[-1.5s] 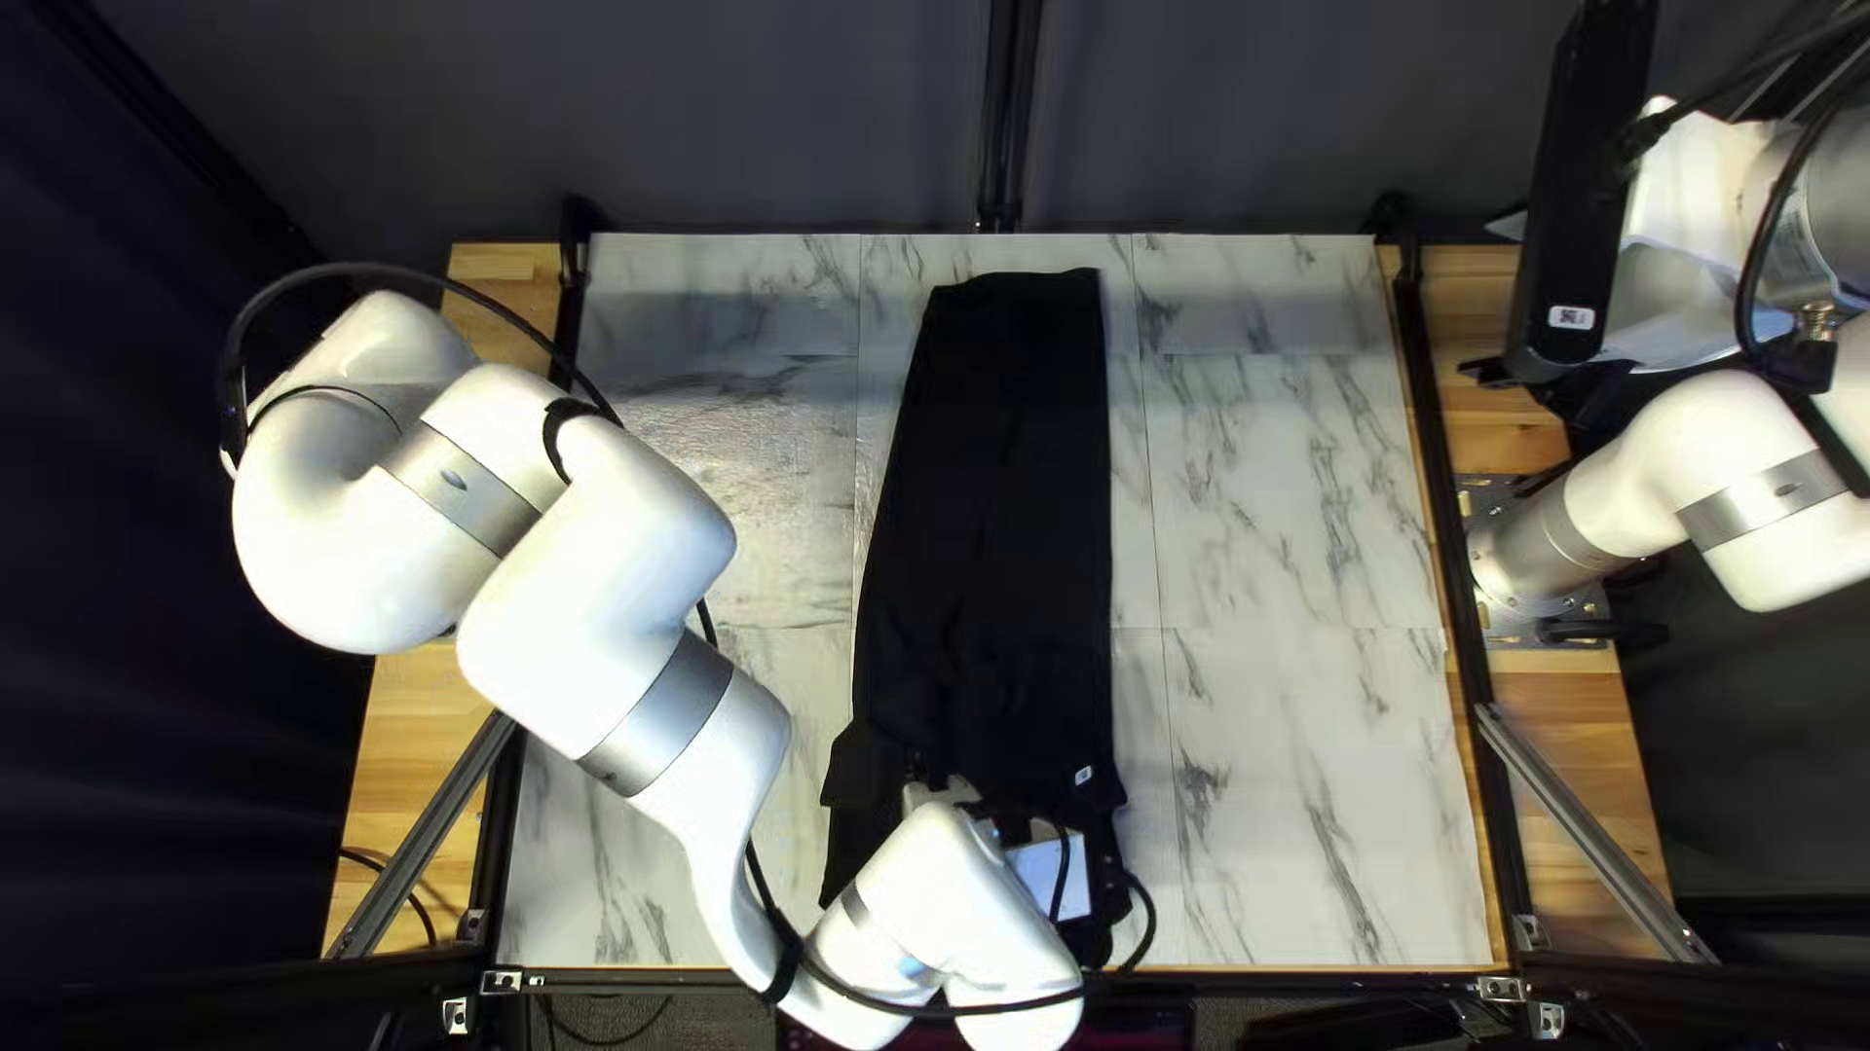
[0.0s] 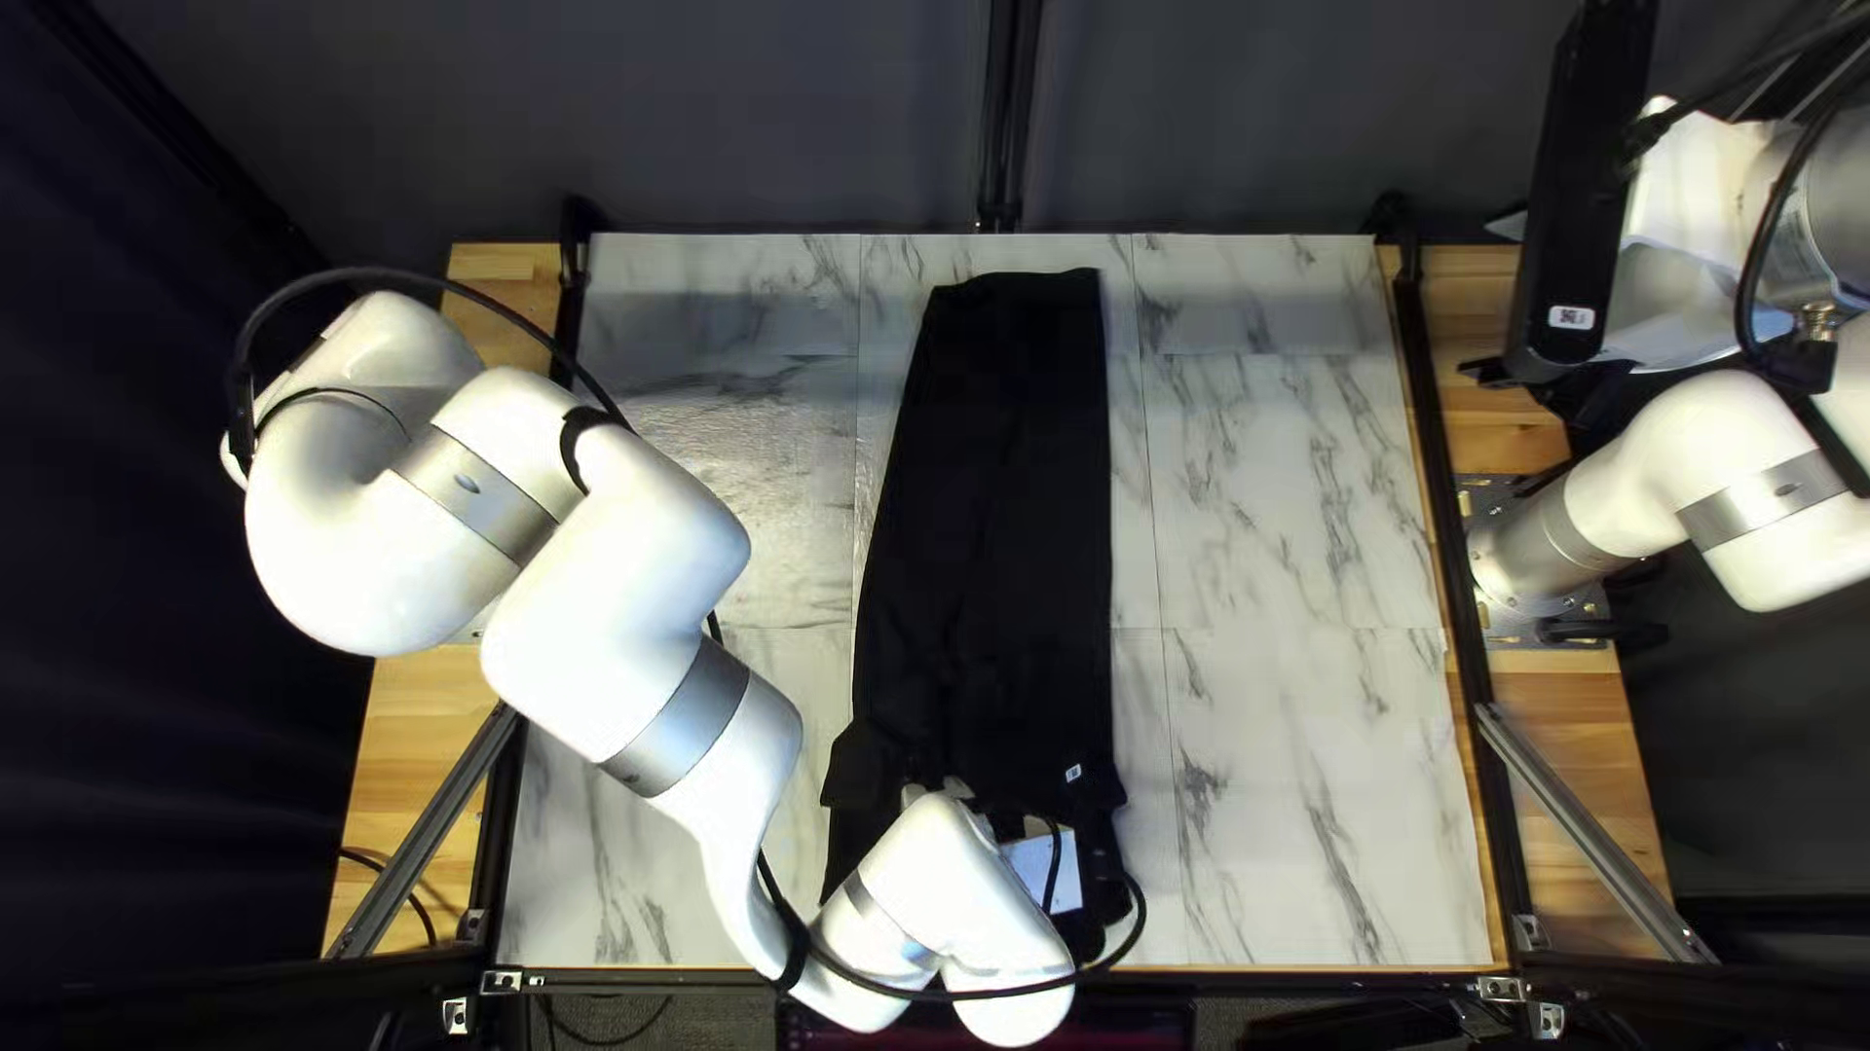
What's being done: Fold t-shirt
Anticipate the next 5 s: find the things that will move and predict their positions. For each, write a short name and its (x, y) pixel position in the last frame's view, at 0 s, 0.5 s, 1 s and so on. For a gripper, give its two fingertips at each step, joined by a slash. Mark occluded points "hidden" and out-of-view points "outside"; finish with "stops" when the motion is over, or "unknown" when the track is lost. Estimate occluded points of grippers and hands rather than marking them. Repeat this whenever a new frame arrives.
left gripper: (932, 750)/(938, 826) (947, 739)/(953, 816) (961, 727)/(967, 806) (936, 735)/(942, 814) (935, 738)/(941, 815) (938, 730)/(944, 803) (944, 747)/(948, 780) (951, 765)/(954, 776) (966, 790)/(969, 802) (982, 797)/(985, 827) (963, 744)/(968, 813)

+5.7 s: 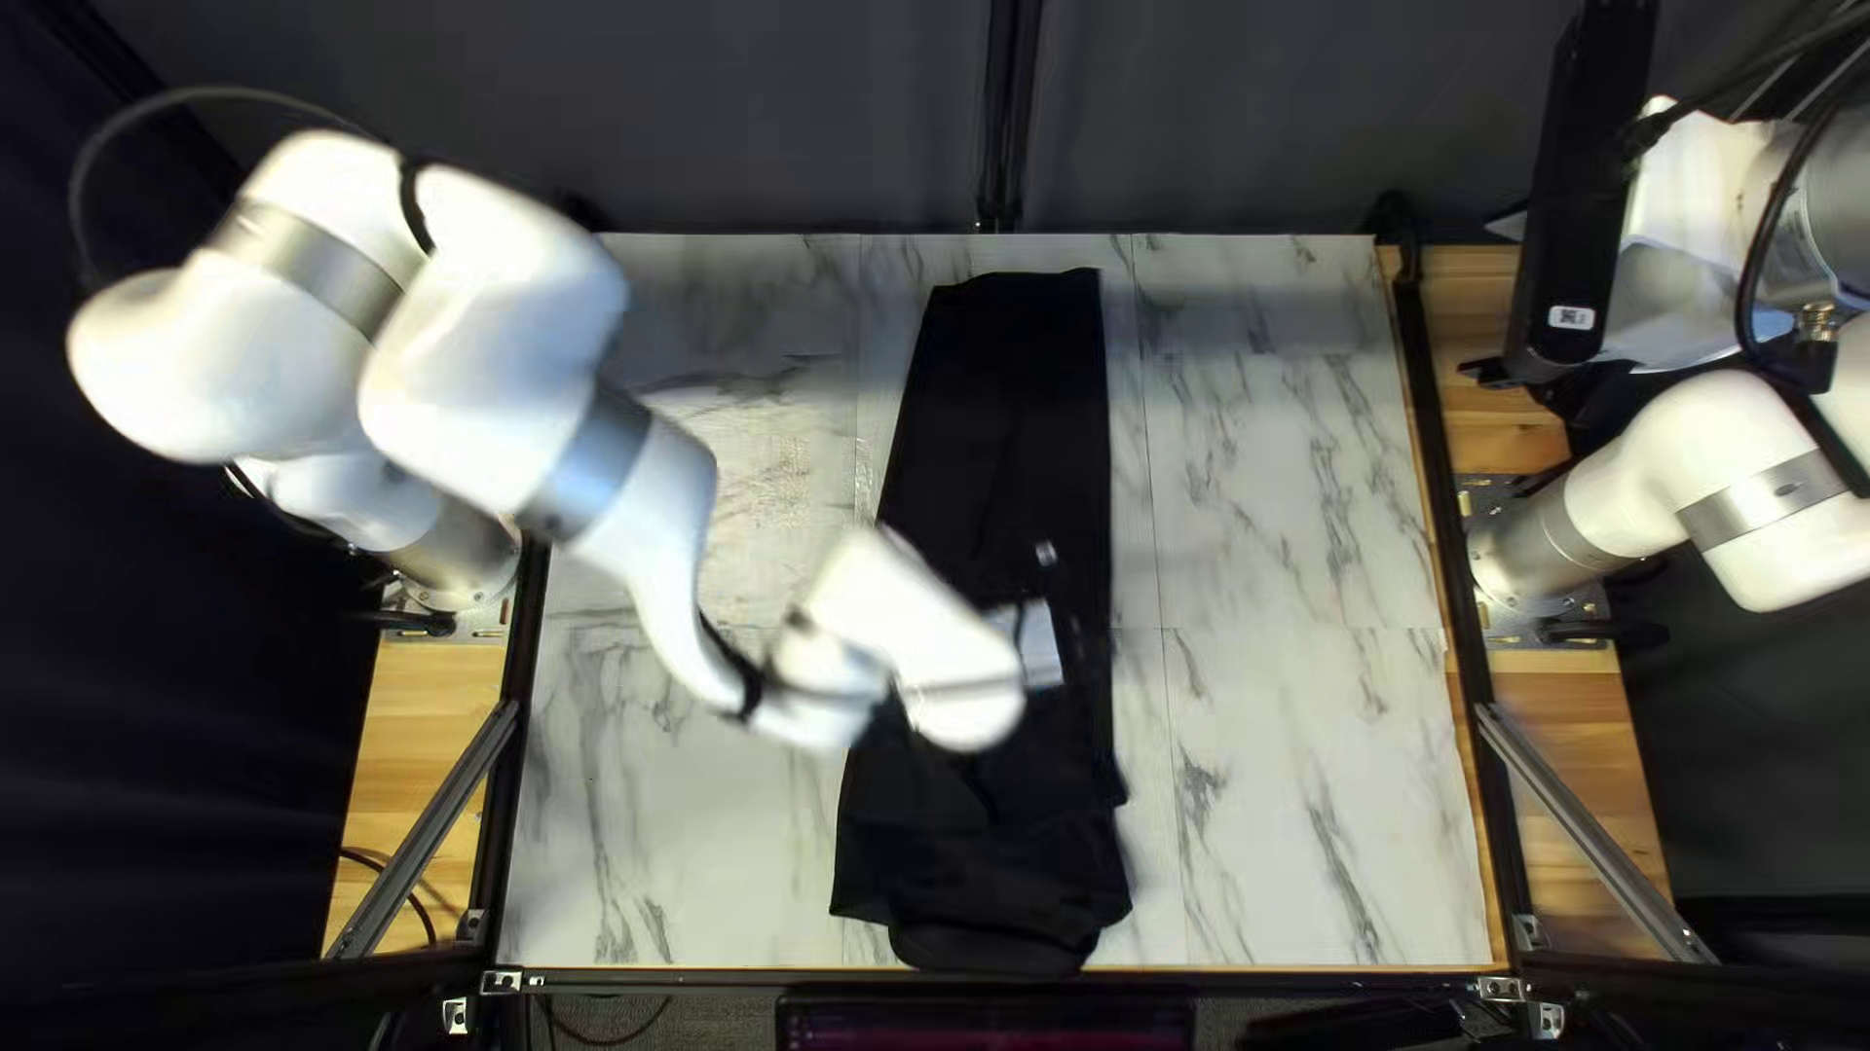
left gripper: (915, 572)/(929, 683) (915, 640)/(940, 741) (910, 675)/(934, 764) (923, 714)/(940, 773) (947, 756)/(953, 771) (956, 750)/(962, 762) (928, 735)/(940, 766) (902, 726)/(927, 796) (880, 757)/(910, 836) (888, 743)/(914, 823) (903, 725)/(927, 803)

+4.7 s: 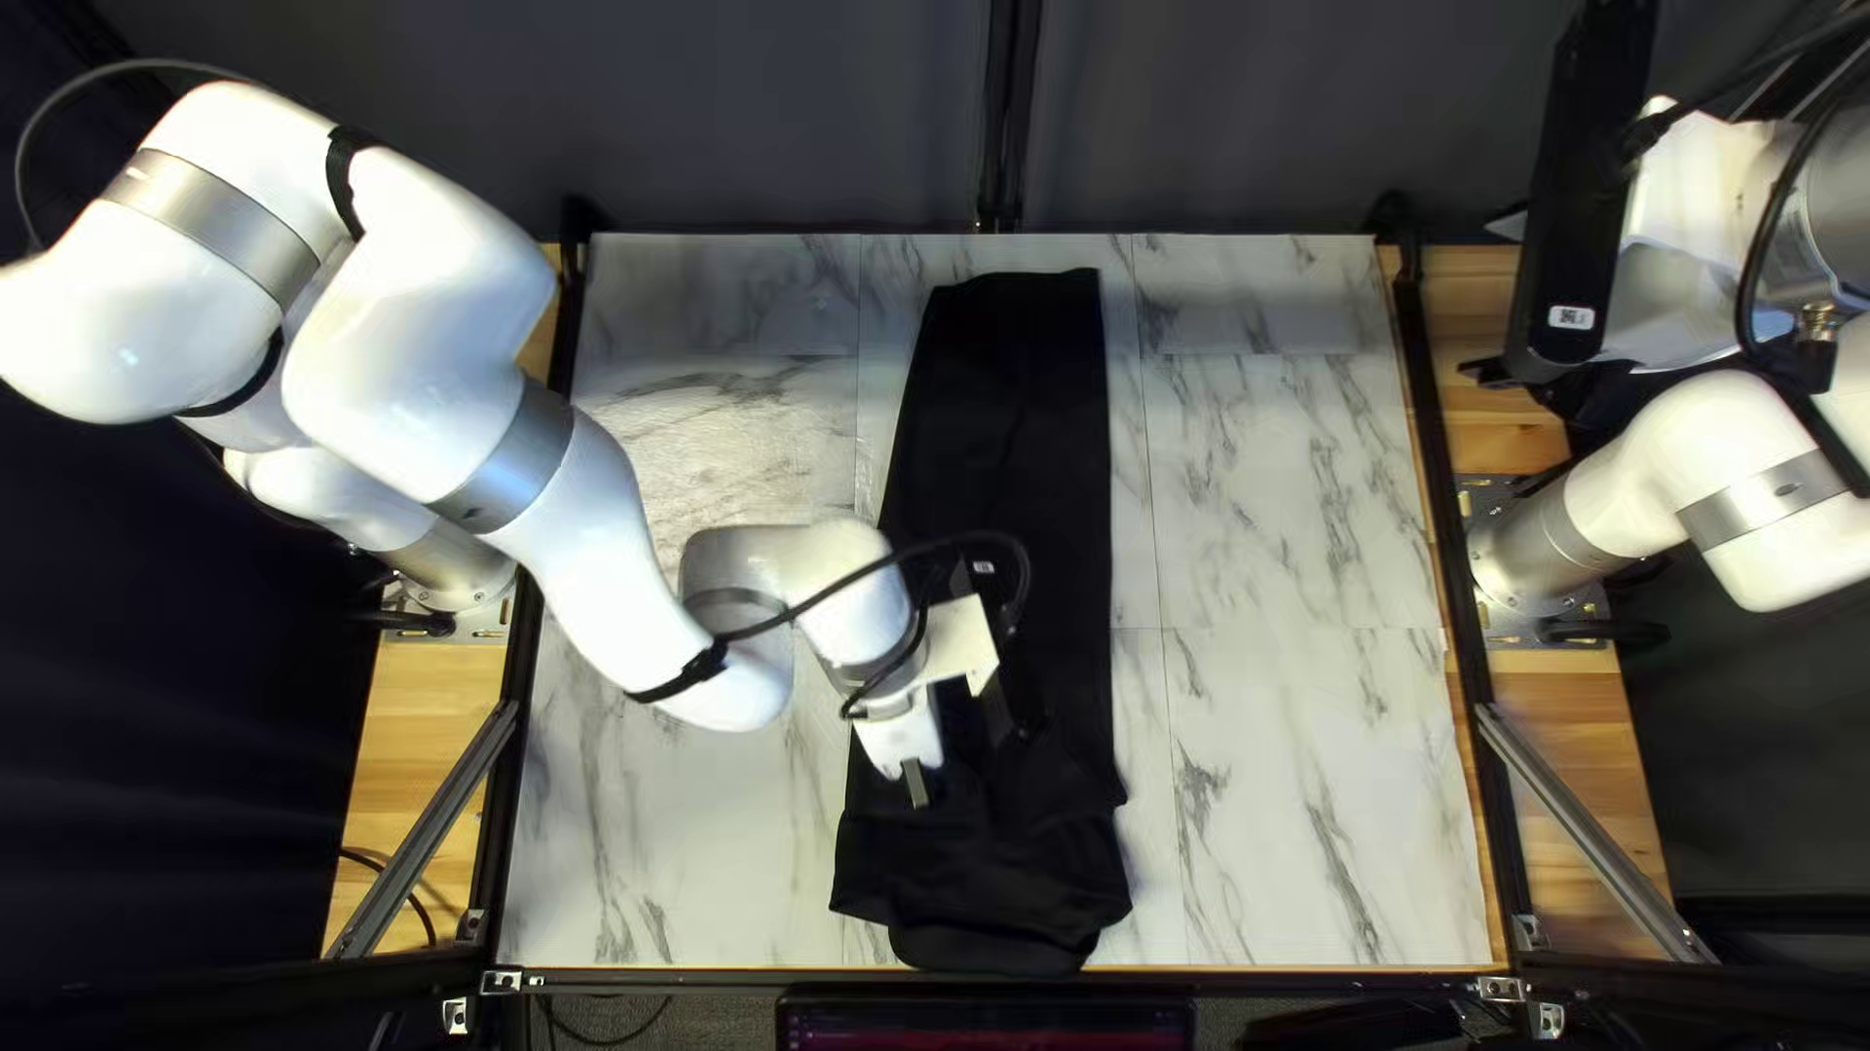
left gripper: (897, 724)/(920, 806) (907, 725)/(930, 802) (917, 726)/(940, 798) (921, 729)/(945, 798) (923, 732)/(946, 800) (934, 748)/(948, 786) (942, 763)/(949, 782) (935, 765)/(947, 814) (927, 767)/(944, 847) (950, 798)/(948, 895) (953, 845)/(941, 944)

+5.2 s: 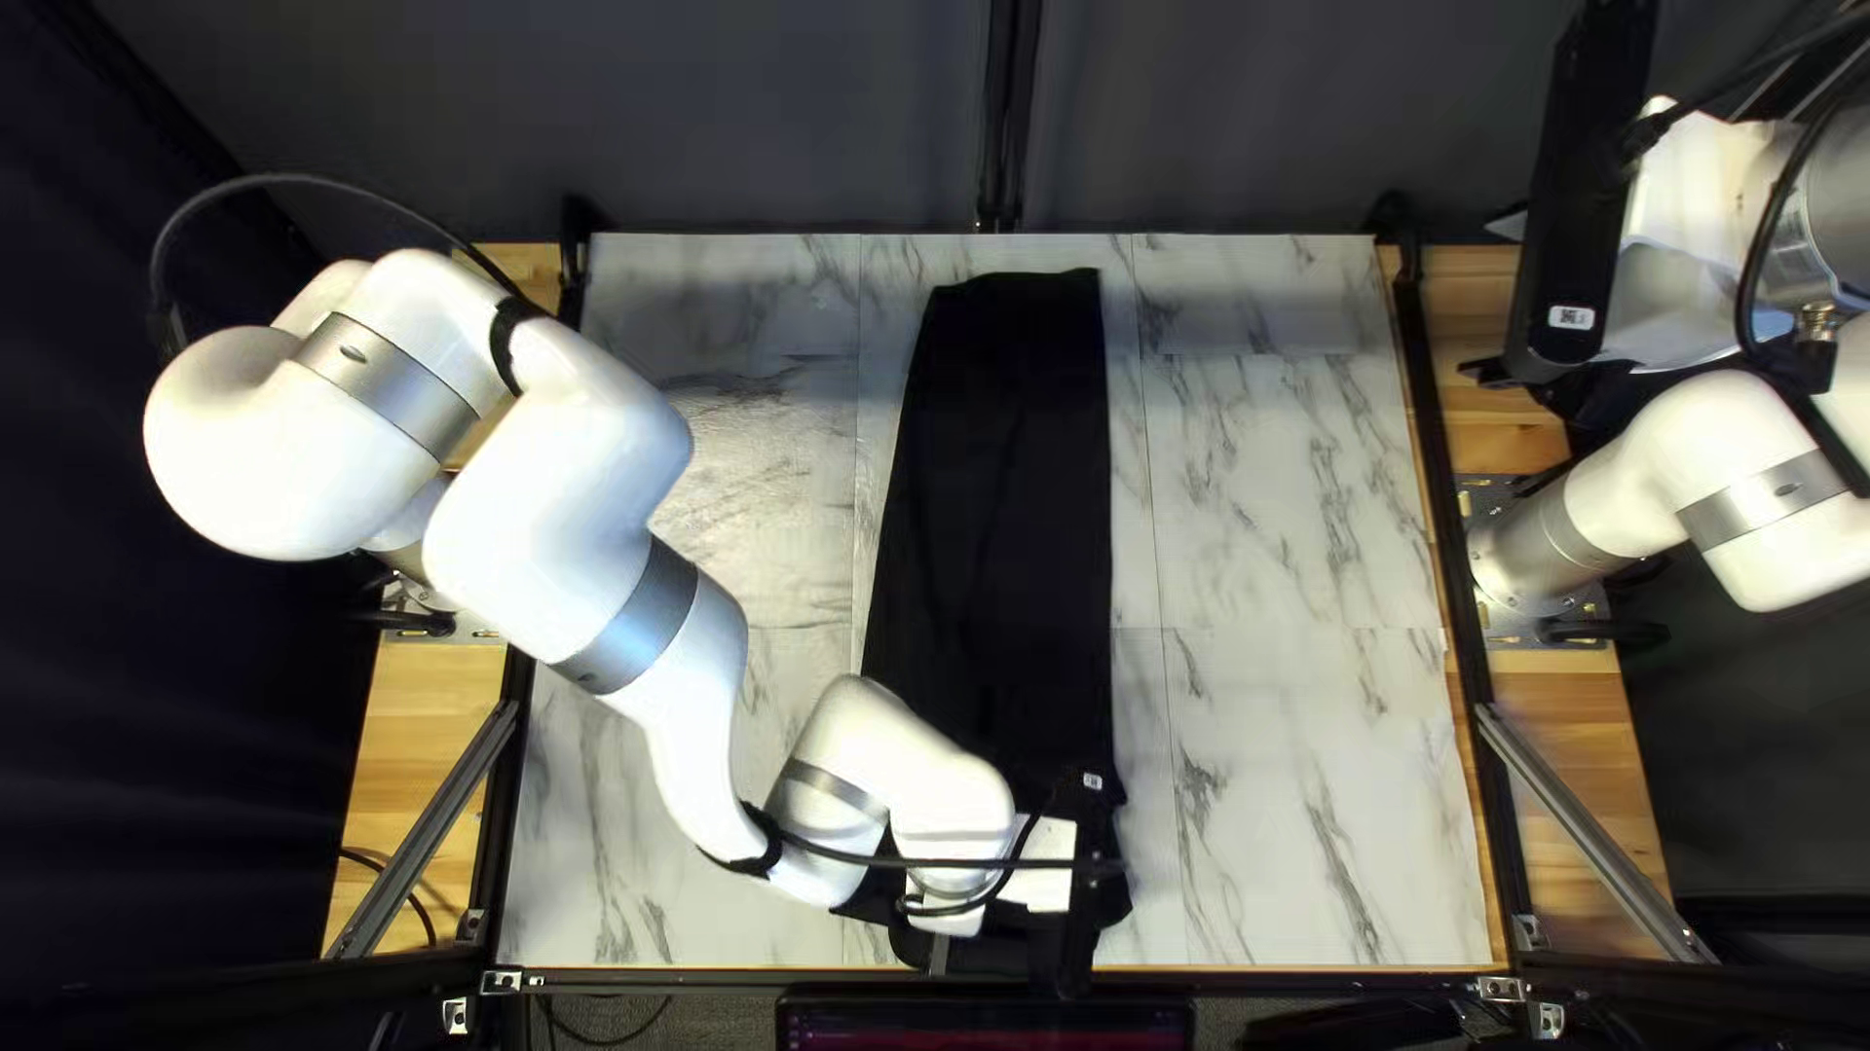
left gripper: (950, 873)/(935, 972) (933, 870)/(915, 969) (927, 768)/(923, 870) (890, 748)/(884, 847) (882, 760)/(877, 859) (883, 768)/(877, 864) (889, 787)/(880, 883) (890, 775)/(881, 872) stops

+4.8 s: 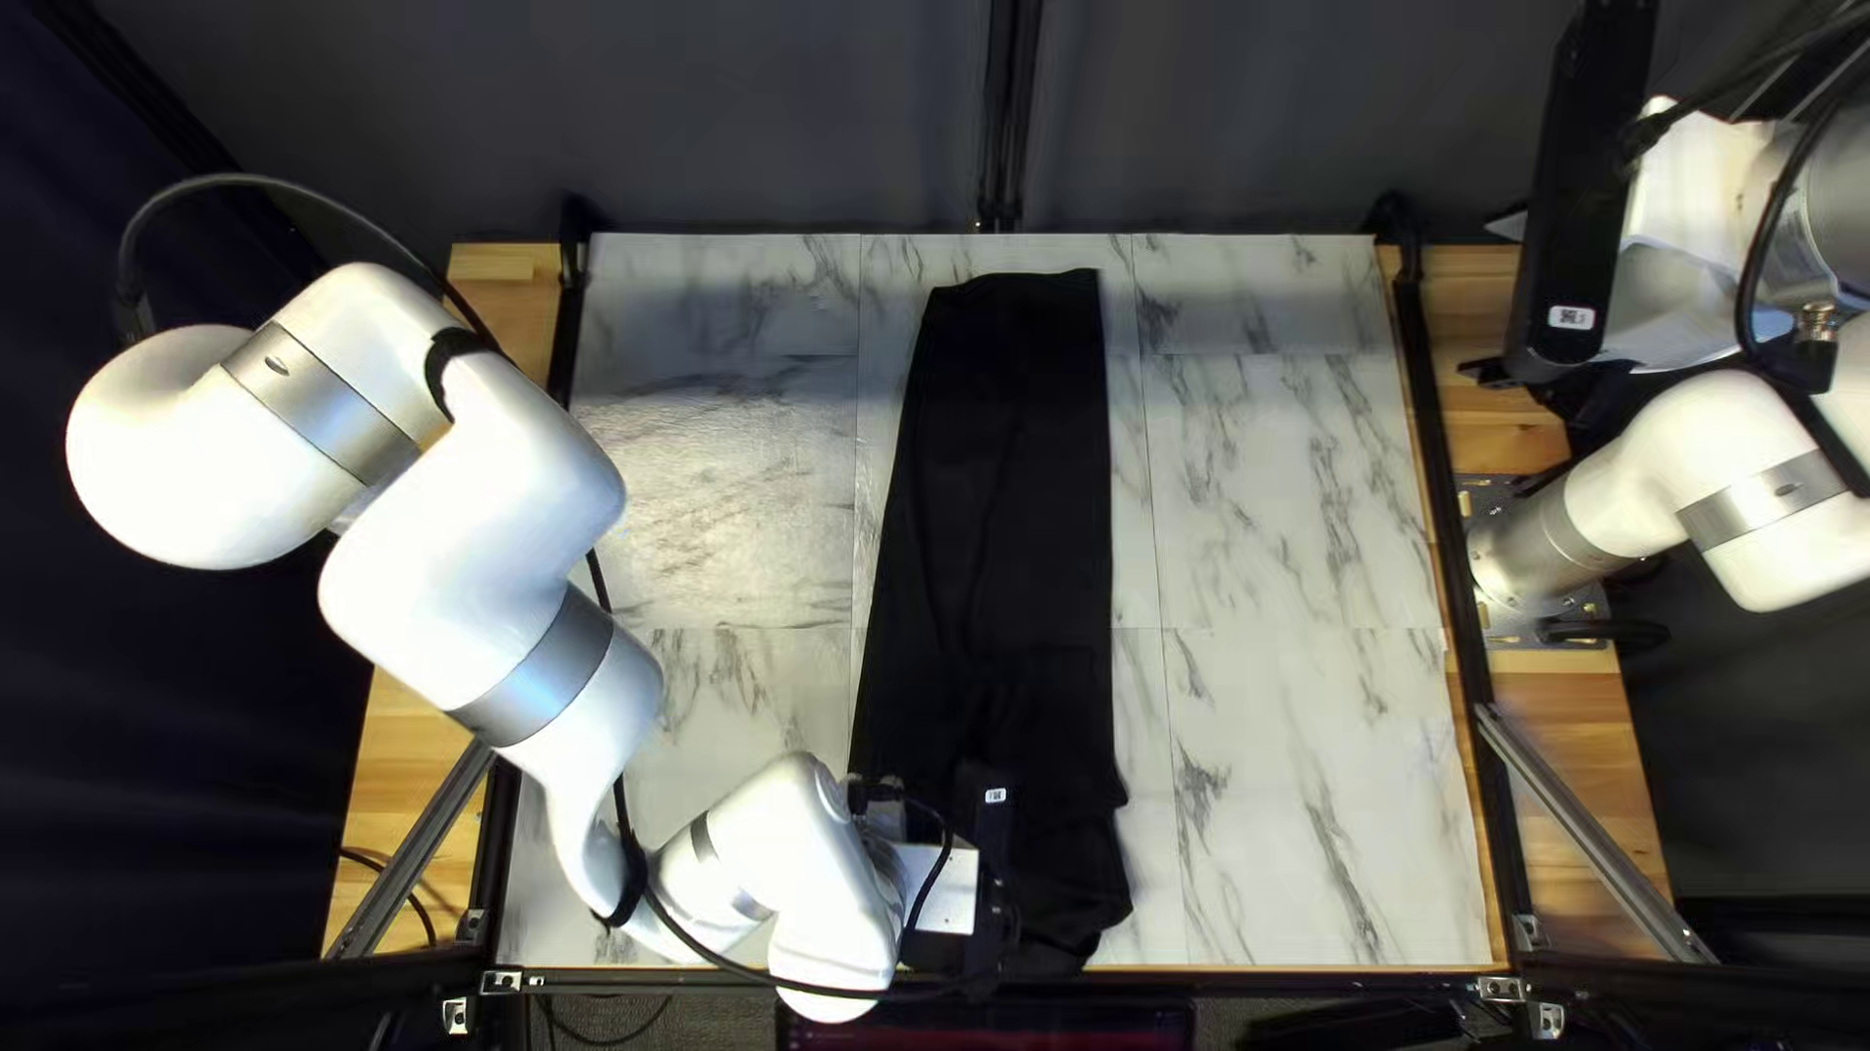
left gripper: (882, 768)/(874, 864) (885, 765)/(877, 861) (888, 762)/(879, 858) (888, 757)/(879, 853) (892, 752)/(883, 847) (896, 747)/(887, 841) (900, 742)/(891, 835) (902, 742)/(893, 834) (904, 742)/(895, 833) stops

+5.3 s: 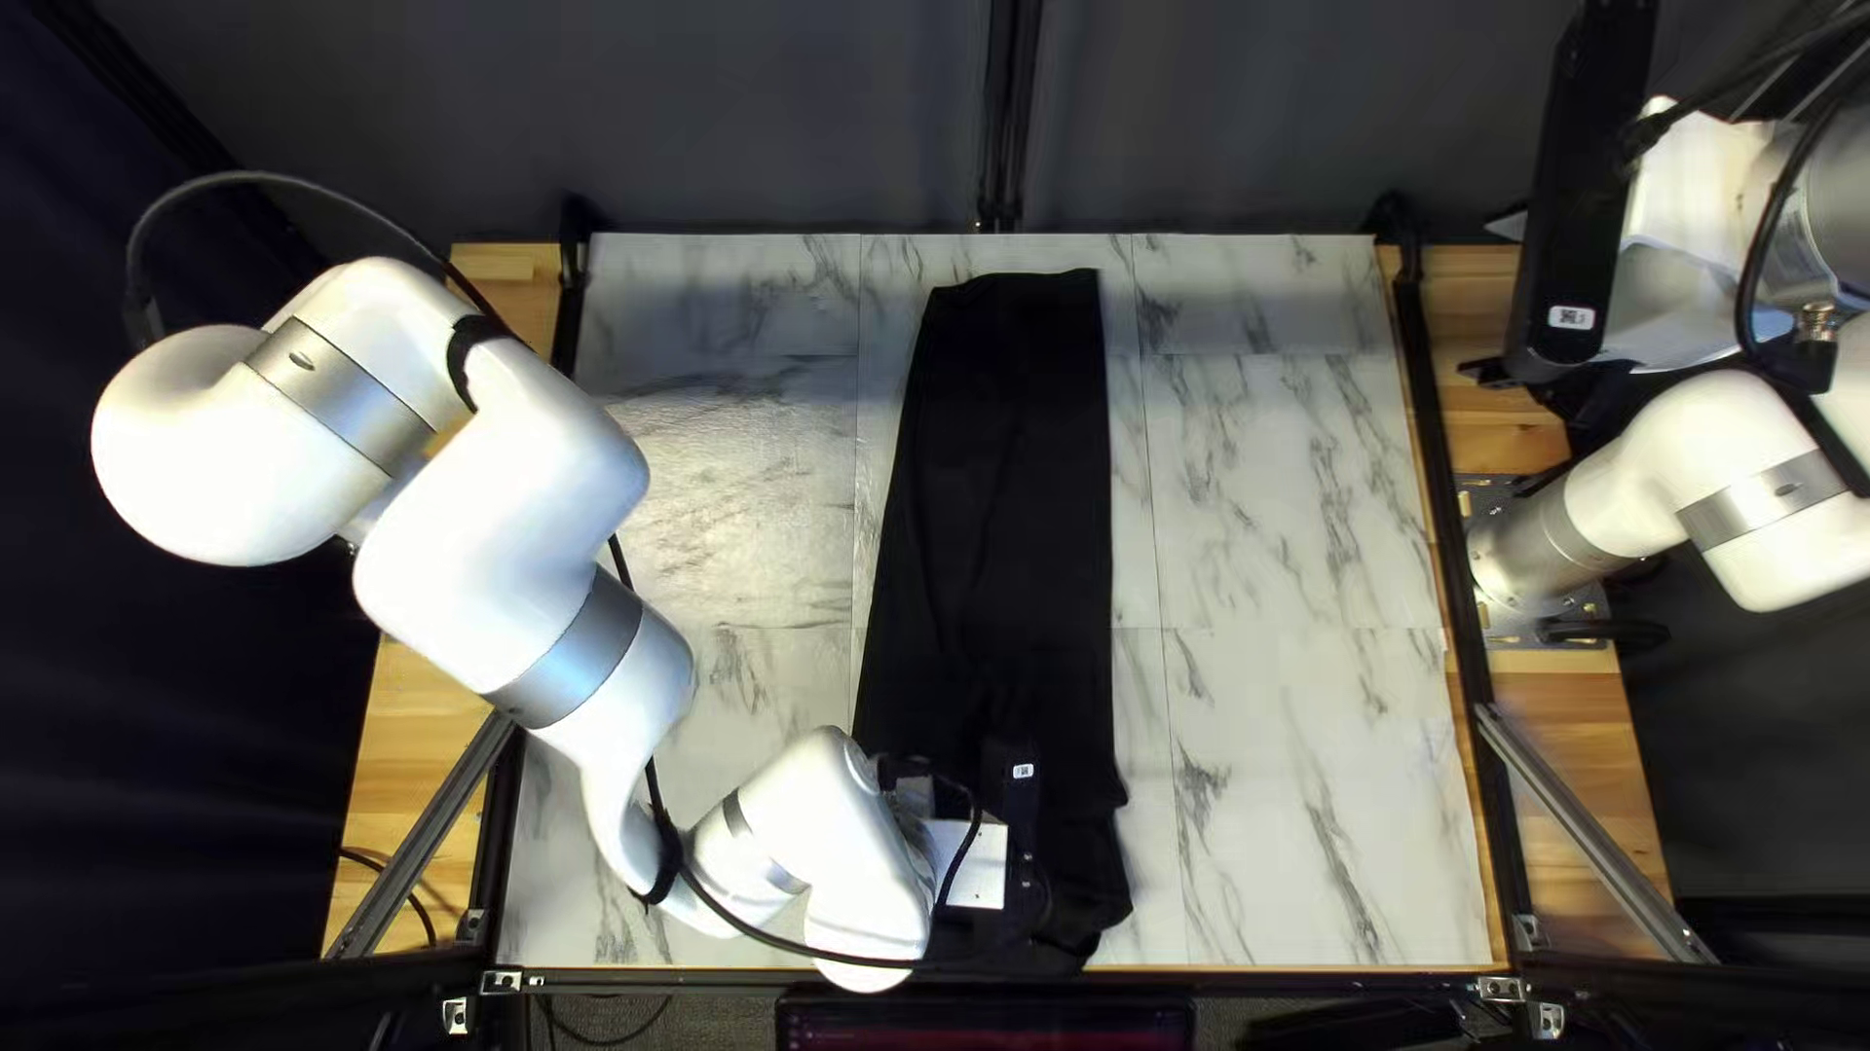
left gripper: (909, 753)/(903, 812) (912, 789)/(909, 801) (910, 812)/(907, 824) (909, 835)/(906, 846) (909, 849)/(903, 876) (924, 808)/(916, 897) (950, 695)/(944, 798) (970, 592)/(967, 700) (955, 581)/(950, 688) (929, 633)/(920, 738) (932, 648)/(923, 753)

